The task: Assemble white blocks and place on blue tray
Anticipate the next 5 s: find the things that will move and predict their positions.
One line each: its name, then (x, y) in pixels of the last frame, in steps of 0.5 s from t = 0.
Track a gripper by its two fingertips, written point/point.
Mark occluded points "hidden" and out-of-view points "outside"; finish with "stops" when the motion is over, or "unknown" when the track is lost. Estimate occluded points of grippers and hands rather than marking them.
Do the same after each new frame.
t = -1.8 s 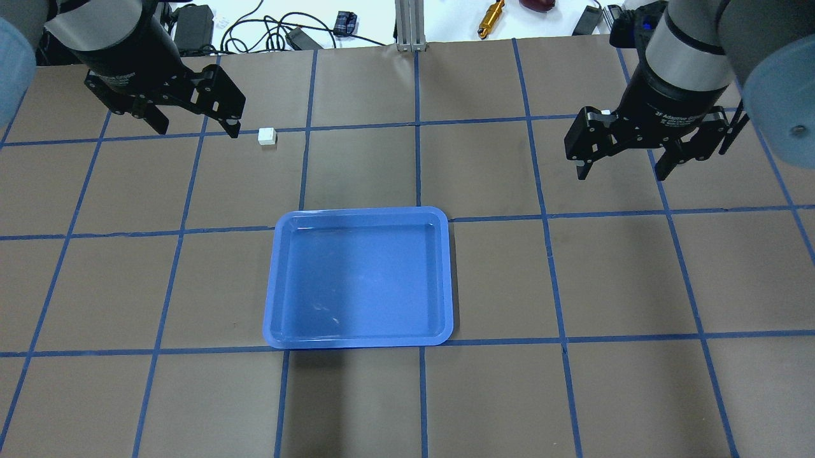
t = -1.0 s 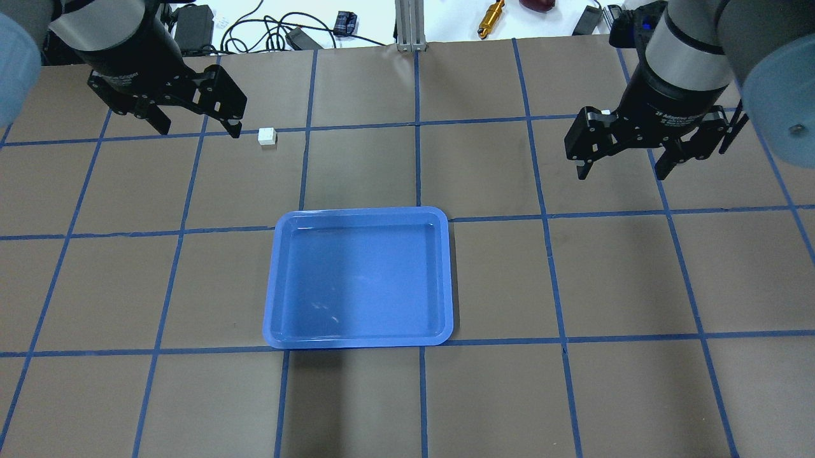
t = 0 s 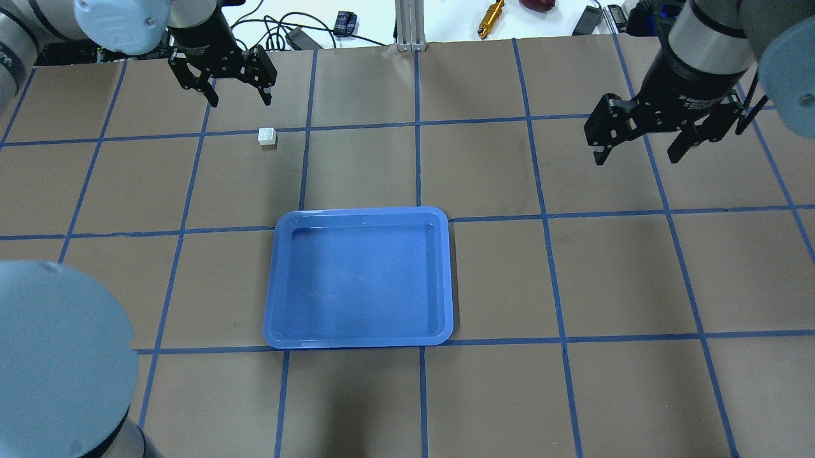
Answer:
small white block: (267, 137) (267, 137) (267, 137) (267, 137) (267, 137) (267, 136) (266, 134) (265, 131) (265, 132) (268, 143) (287, 166)
robot's left gripper: (220, 107)/(268, 105) (234, 123)/(276, 123) (247, 138)/(285, 138) (251, 142)/(286, 142) (258, 137)/(278, 137) (261, 137)/(276, 137) (260, 135)/(275, 135) (259, 133)/(273, 133) (258, 134)/(273, 134) (264, 147)/(279, 147) (278, 165)/(294, 165)
robot's right gripper: (603, 157)/(669, 155) (638, 124)/(685, 110) (649, 113)/(676, 88) (655, 121)/(663, 89) (655, 124)/(653, 92) (645, 123)/(640, 92) (634, 126)/(628, 98) (627, 129)/(618, 100) (621, 132)/(610, 103) (614, 133)/(603, 106) (611, 135)/(602, 110)

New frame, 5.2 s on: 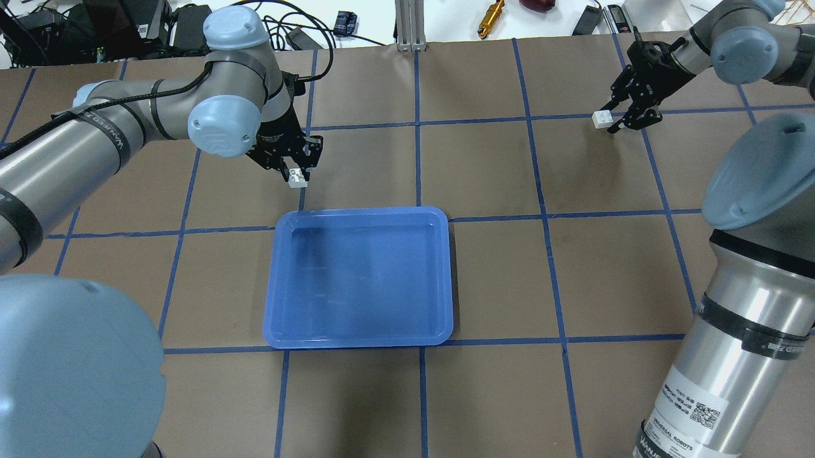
small white block: (297, 178) (318, 213) (335, 260) (350, 270) (353, 279) (349, 283) stops
small white block: (602, 120) (604, 119) (610, 109) (610, 105) (588, 119) (572, 149) (540, 183) (497, 212) (462, 231) (427, 247) (406, 254)
robot's left gripper: (289, 178)/(305, 178) (313, 215)/(330, 214) (328, 261)/(346, 259) (343, 272)/(361, 271) (348, 280)/(366, 279) (346, 285)/(365, 284) (332, 278)/(367, 275) (305, 272)/(339, 271) (305, 282)/(319, 282) (318, 285)/(318, 285) (332, 287)/(333, 287)
robot's right gripper: (610, 132)/(603, 113) (609, 129)/(604, 116) (615, 119)/(611, 107) (618, 113)/(614, 102) (591, 127)/(591, 115) (571, 168)/(574, 153) (523, 200)/(525, 182) (494, 230)/(495, 212) (465, 249)/(464, 231) (431, 256)/(431, 238) (408, 264)/(408, 247)

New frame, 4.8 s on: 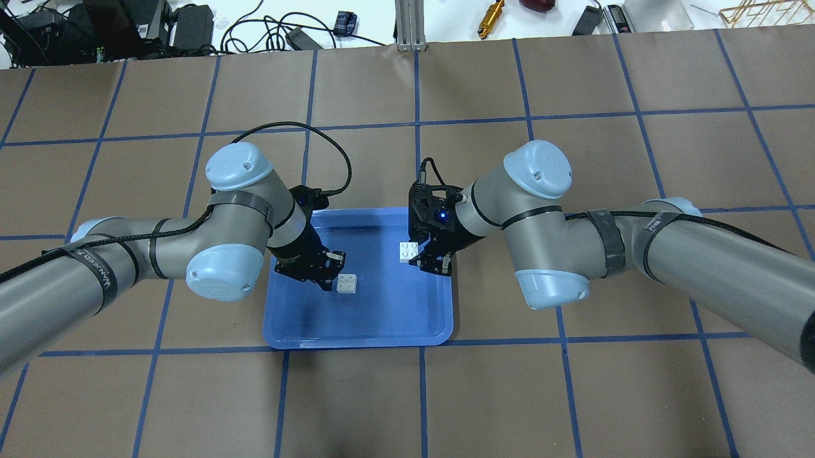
small white block: (409, 252) (400, 258) (392, 261) (386, 260) (377, 261) (369, 268) (366, 274) (367, 279) (365, 284) stops
robot's right gripper: (413, 262)/(413, 245) (403, 268)/(404, 251) (395, 273)/(396, 256) (388, 270)/(389, 254) (378, 272)/(380, 255) (371, 279)/(372, 263) (369, 283)/(371, 267) (371, 290)/(373, 273) (366, 294)/(369, 278) (365, 297)/(368, 279) (363, 303)/(372, 265)

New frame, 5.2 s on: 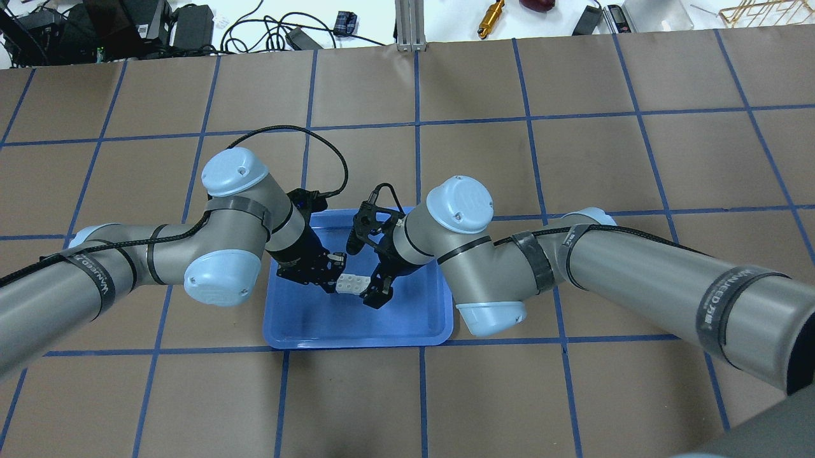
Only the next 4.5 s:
robot's left gripper: (333, 290)/(333, 290) (334, 290)/(334, 290) (333, 288)/(333, 288) (323, 264)/(325, 264) (283, 227)/(307, 227) (221, 171)/(277, 174) (185, 149)/(248, 151) (176, 142)/(240, 142) stops
robot's right gripper: (364, 296)/(378, 255) (382, 268)/(410, 234) (456, 209)/(497, 191) (527, 155)/(582, 154) (579, 140)/(647, 145) (581, 153)/(652, 159) (582, 165)/(653, 171) stops

